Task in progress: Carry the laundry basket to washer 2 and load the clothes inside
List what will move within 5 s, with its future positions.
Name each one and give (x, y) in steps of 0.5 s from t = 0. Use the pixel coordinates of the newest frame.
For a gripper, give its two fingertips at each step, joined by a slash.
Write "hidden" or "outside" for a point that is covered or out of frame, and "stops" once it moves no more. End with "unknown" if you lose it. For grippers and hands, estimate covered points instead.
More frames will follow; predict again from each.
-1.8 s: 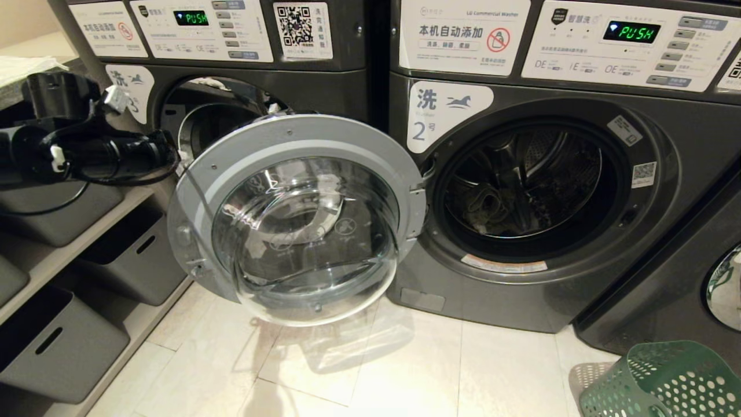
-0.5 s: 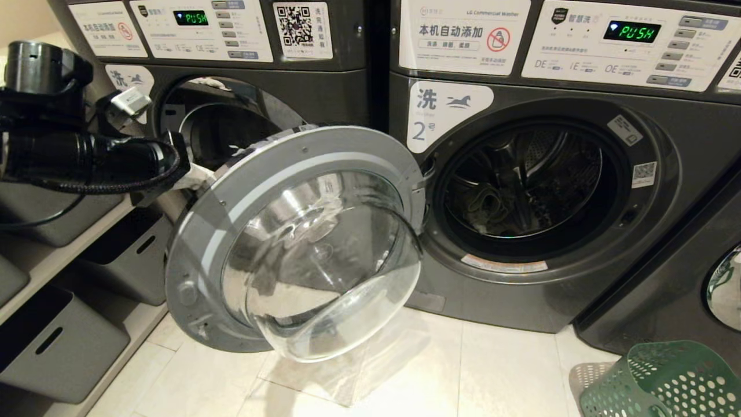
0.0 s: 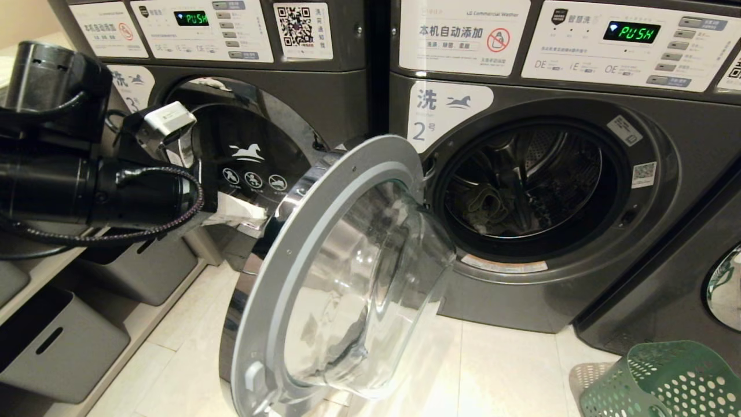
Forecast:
round glass washer door: (328, 279) (370, 300) (433, 299) (498, 296) (534, 270) (559, 243) (560, 234) (561, 238) (562, 239) (562, 236) (559, 223)
robot's left gripper: (263, 215)/(265, 214) (327, 250)/(328, 250) (395, 260)/(397, 260) (468, 243)/(470, 243) (514, 220)/(516, 220) (475, 178)/(478, 177) (367, 66)/(370, 64) outside outside outside (26, 166)/(30, 165)
robot's right gripper: outside outside outside outside outside outside (716, 363)/(719, 363) (673, 354)/(676, 354) (647, 339)/(650, 339) (633, 321)/(635, 321) (656, 300)/(658, 300)

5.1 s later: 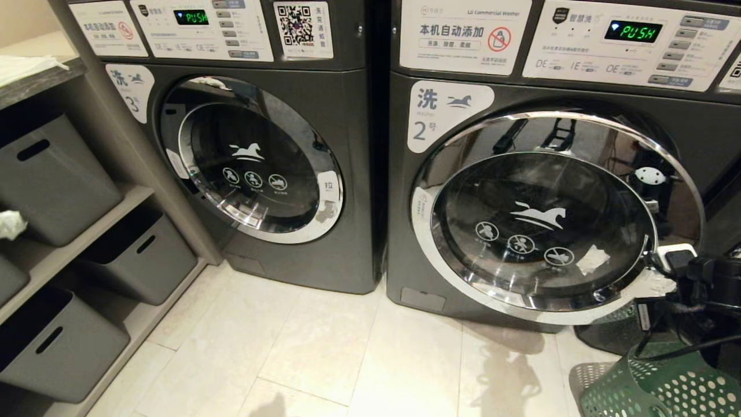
round glass washer door: (558, 218) (556, 209) (551, 202) (550, 200) (546, 194) (544, 192) stops
robot's left gripper: (25, 218)/(28, 217) (10, 349)/(13, 347) (25, 392)/(28, 391) (34, 403)/(37, 402) (26, 405)/(30, 403) (21, 416)/(25, 415) outside outside outside outside outside
robot's right gripper: (660, 298)/(663, 298) (650, 268)/(653, 268) (646, 257)/(648, 257) (662, 257)/(664, 257) (648, 237)/(650, 237) (652, 227)/(654, 227) (648, 227)/(650, 227) (644, 222)/(646, 222) (642, 219)/(644, 219) (638, 216)/(640, 216) (634, 215)/(636, 216)

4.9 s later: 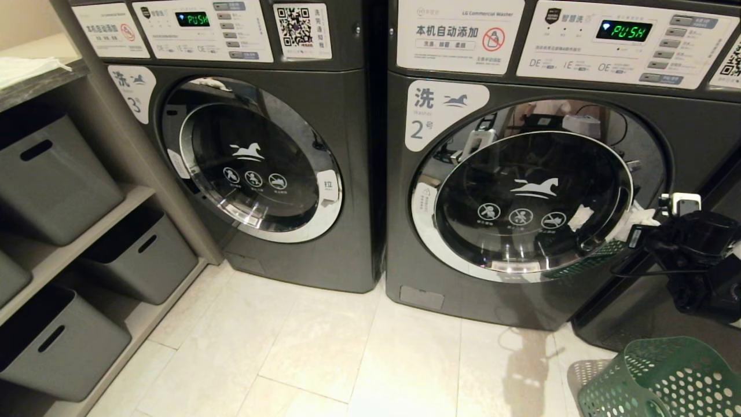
robot's right gripper: (635, 216)/(637, 216) (628, 214)/(630, 214) (622, 216)/(624, 216) (623, 213)/(625, 213) (631, 243)/(633, 243) (655, 265)/(657, 265) (690, 245)/(692, 245) (714, 245)/(717, 244) (725, 169)/(728, 168) outside outside

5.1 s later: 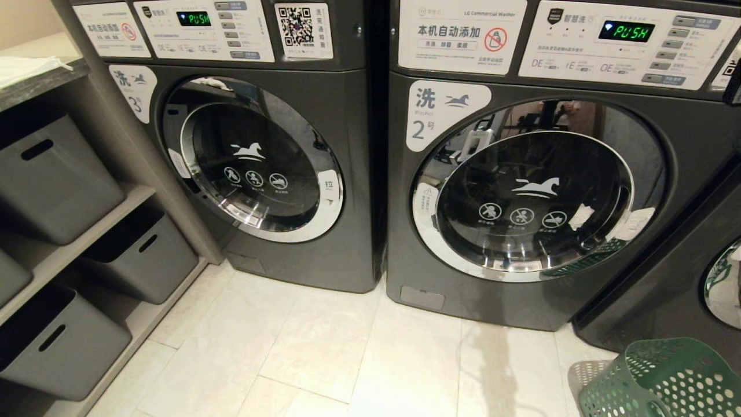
robot's right gripper: outside (698, 40)/(701, 41) (674, 52)/(677, 52) (668, 64)/(671, 64) (669, 66)/(672, 66) (656, 75)/(659, 75) (647, 80)/(649, 80) (643, 83)/(645, 83) (646, 96)/(649, 96) (657, 162)/(660, 162) (734, 334)/(737, 333)

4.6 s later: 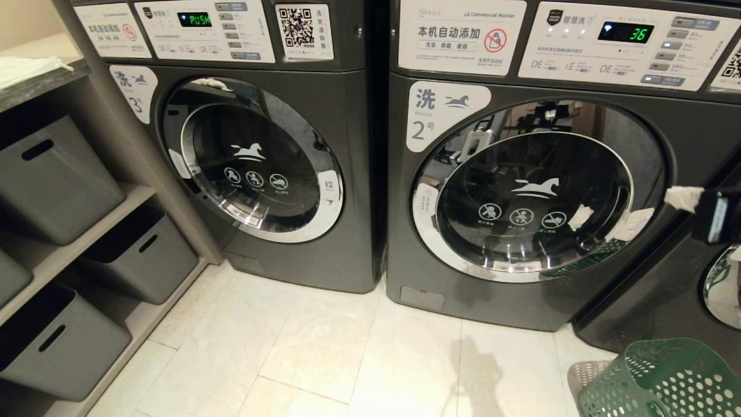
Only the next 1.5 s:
robot's right gripper: (670, 191)/(673, 191) (734, 369)/(737, 368) outside outside

